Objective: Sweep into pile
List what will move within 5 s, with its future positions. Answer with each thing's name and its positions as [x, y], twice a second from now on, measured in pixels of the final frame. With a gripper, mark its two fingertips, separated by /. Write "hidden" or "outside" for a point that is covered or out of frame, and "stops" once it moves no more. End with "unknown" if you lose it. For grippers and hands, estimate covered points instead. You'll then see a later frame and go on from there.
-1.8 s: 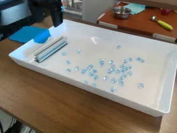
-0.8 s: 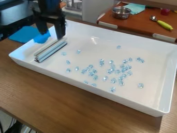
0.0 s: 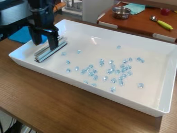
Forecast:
silver aluminum bar: [51, 49] [49, 49] [48, 49] [53, 53] [64, 57] [75, 63] [90, 70] [108, 78] [130, 87] [125, 78] [101, 56]
blue crystal beads: [107, 70] [107, 70] [107, 70] [108, 70] [109, 71] [110, 71] [114, 73] [124, 79] [140, 85] [149, 87] [149, 87]
black robot gripper: [37, 45]/[53, 50] [37, 48]/[49, 53] [37, 52]/[45, 56] [43, 57]/[51, 61] [53, 62]/[61, 66] [65, 68]/[73, 73] [81, 75]/[90, 81] [99, 83]/[109, 89] [121, 92]/[133, 98] [116, 82]/[128, 87] [92, 59]/[103, 64]

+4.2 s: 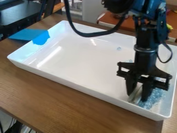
silver aluminum bar: [140, 91] [116, 69] [92, 47] [68, 25] [64, 29] [64, 39] [70, 47] [85, 51] [102, 56] [116, 60] [125, 67]
black robot gripper: [131, 96]/[144, 101] [106, 73]/[118, 78] [82, 50]/[92, 55] [57, 28]/[67, 32] [54, 31]/[63, 35] [56, 42]/[64, 45] [63, 50]/[71, 53] [79, 54]/[87, 58] [95, 58]/[104, 62] [109, 62]/[118, 67] [118, 69]/[127, 74]

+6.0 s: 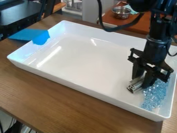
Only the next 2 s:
silver aluminum bar: [144, 79] [120, 58] [89, 39] [65, 39] [51, 49]
black robot gripper: [135, 81]/[145, 88] [109, 60]/[119, 65] [78, 42]/[86, 46] [52, 41]/[62, 44] [37, 47]/[48, 51]

